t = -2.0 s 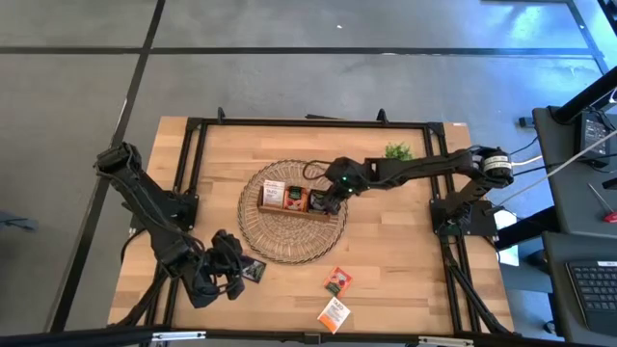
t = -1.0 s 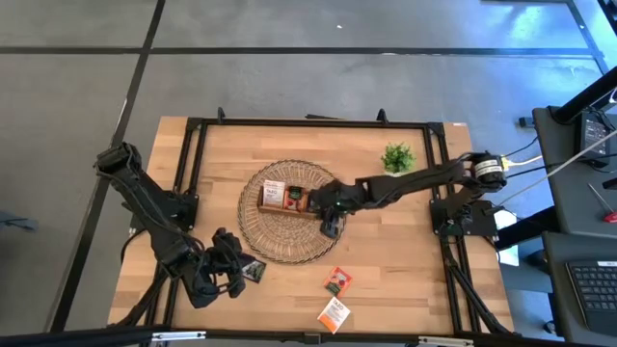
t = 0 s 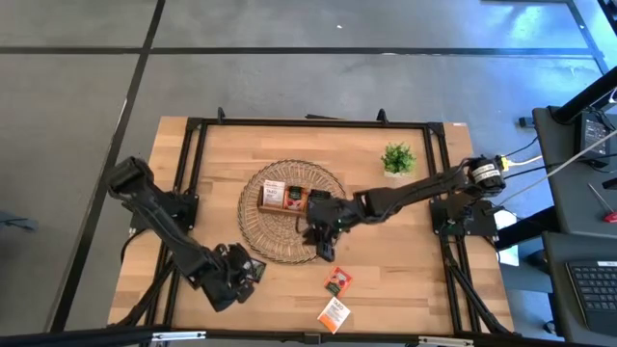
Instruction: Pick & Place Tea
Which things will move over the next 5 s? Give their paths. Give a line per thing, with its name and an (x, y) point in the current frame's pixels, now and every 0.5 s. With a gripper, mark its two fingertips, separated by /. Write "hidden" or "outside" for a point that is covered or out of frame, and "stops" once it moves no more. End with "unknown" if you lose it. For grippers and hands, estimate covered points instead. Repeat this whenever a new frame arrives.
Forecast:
dark green tea packet: (253, 269) (253, 269) hidden (264, 280) (274, 284) (289, 293) (290, 290) stops
robot's left gripper: (249, 273)/(249, 273) (257, 285)/(257, 285) (272, 292)/(272, 292) (256, 279)/(256, 280) (266, 283)/(266, 283) (280, 291)/(280, 291) (282, 288)/(282, 288) (285, 288)/(285, 288) stops
robot's right gripper: (302, 243)/(303, 237) (304, 260)/(304, 254) (297, 284)/(299, 280) (284, 289)/(285, 285) (288, 287)/(291, 282) (306, 300)/(312, 291) (303, 293)/(309, 286) (298, 284)/(304, 277) (294, 285)/(300, 278) (300, 284)/(304, 279) (297, 280)/(299, 278)

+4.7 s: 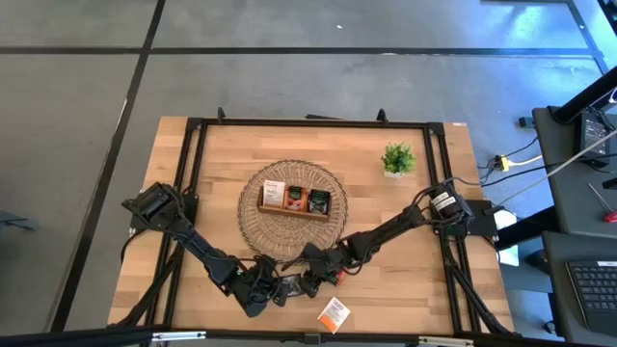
dark green tea packet: (291, 285) (290, 285) (290, 286) (287, 280) hidden (315, 197) stops
robot's left gripper: (287, 285)/(287, 285) (287, 285)/(287, 285) (288, 283)/(288, 284) (277, 277)/(277, 277) (251, 271)/(251, 271) (247, 271)/(247, 271) (249, 268)/(249, 268) (249, 267)/(249, 267) (249, 267)/(249, 267) (274, 280)/(274, 280) (305, 290)/(305, 290)
robot's right gripper: (300, 282)/(302, 280) (297, 280)/(299, 278) (299, 279)/(299, 279) (292, 278)/(292, 278) (285, 241)/(285, 241) (323, 195)/(323, 195) (320, 192)/(320, 192) (320, 197)/(320, 196) (317, 192)/(318, 183) (314, 260)/(313, 247) (333, 295)/(333, 284)

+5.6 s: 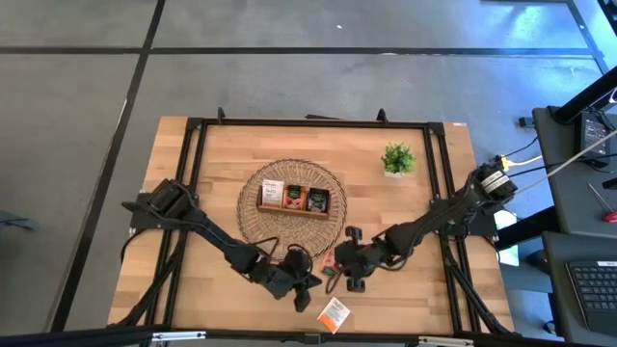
orange tea packet: (333, 264) (333, 264) (331, 266) (325, 269) (321, 272) (320, 273) (319, 270) (318, 275) (321, 259) (313, 232) (309, 209)
robot's left gripper: (321, 283)/(321, 283) (321, 277)/(323, 283) (317, 279)/(317, 288) (312, 277)/(309, 283) (311, 272)/(309, 278) (308, 276)/(307, 278) (307, 274)/(307, 274) (309, 278)/(309, 278) (312, 265)/(312, 265) (306, 243)/(306, 243) (302, 215)/(302, 215)
robot's right gripper: (336, 270)/(336, 260) (336, 266)/(336, 256) (334, 265)/(335, 256) (327, 270)/(329, 262) (322, 273)/(324, 266) (323, 274)/(325, 266) (323, 274)/(324, 265) (329, 267)/(328, 257) (336, 256)/(334, 245) (337, 248)/(335, 237) (329, 235)/(331, 223)

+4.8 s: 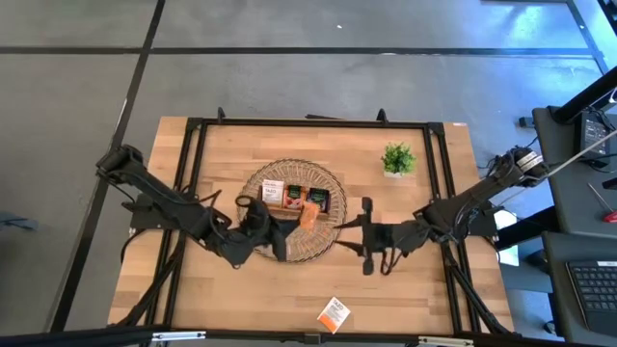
orange tea packet: (308, 215) (310, 200) (310, 196) (310, 193) (309, 190) (308, 189) (308, 188) (308, 188) (307, 188) stops
robot's left gripper: (300, 223)/(300, 223) (303, 208)/(303, 208) (304, 203)/(304, 203) (303, 199)/(303, 199) stops
robot's right gripper: (334, 243)/(334, 231) (320, 243)/(322, 230) (305, 221)/(307, 214) (301, 212)/(304, 208) (314, 204)/(318, 201) (302, 219)/(311, 207) (302, 219)/(310, 206) (300, 209)/(308, 199) (302, 200)/(308, 192) (305, 197)/(306, 195) (305, 197)/(305, 196)

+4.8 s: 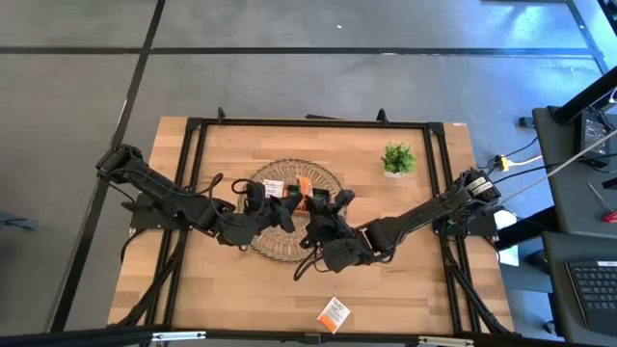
robot's left gripper: (303, 196)/(303, 196) (298, 203)/(298, 203) (296, 202)/(296, 202) (273, 219)/(275, 222) (269, 229)/(270, 233) (270, 229)/(271, 232) (270, 229)/(271, 232) (270, 229)/(271, 232) (271, 232)/(272, 235) (272, 242)/(272, 245) (271, 242)/(272, 246)
robot's right gripper: (305, 196)/(306, 196) (306, 195)/(306, 195) (309, 192)/(309, 192) (304, 200)/(304, 200) (300, 197)/(300, 197) (297, 198)/(297, 198) (299, 199)/(299, 199) (300, 201)/(303, 198) (291, 199)/(294, 194) (301, 190)/(303, 185) (298, 192)/(299, 186)

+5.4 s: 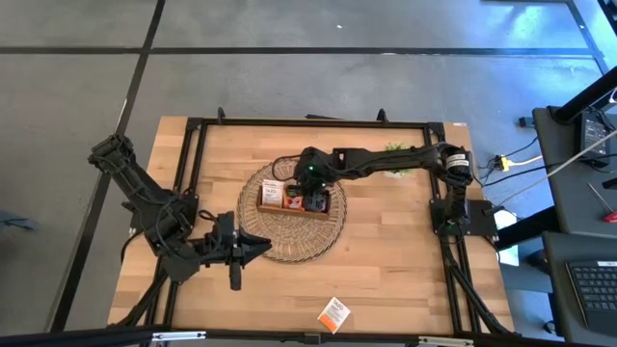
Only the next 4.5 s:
white and orange tea packet: (334, 314) (334, 314) (334, 314) (334, 314) (334, 314) (334, 314) (334, 314) (334, 313) (327, 299) (317, 290)
robot's left gripper: (271, 243)/(272, 246) (271, 241)/(272, 245) (271, 241)/(272, 245) (271, 241)/(272, 245) (271, 242)/(272, 246) (287, 262)/(288, 266) (309, 291)/(310, 294) (302, 305)/(302, 309) (298, 305)/(299, 308) (300, 292)/(301, 296)
robot's right gripper: (297, 196)/(298, 190) (297, 195)/(297, 194) (296, 191)/(296, 191) (299, 195)/(300, 194) (301, 191)/(305, 187) (326, 244)/(327, 236) (338, 310)/(336, 302) (335, 323)/(333, 315) (340, 300)/(335, 294) (320, 286)/(314, 284)

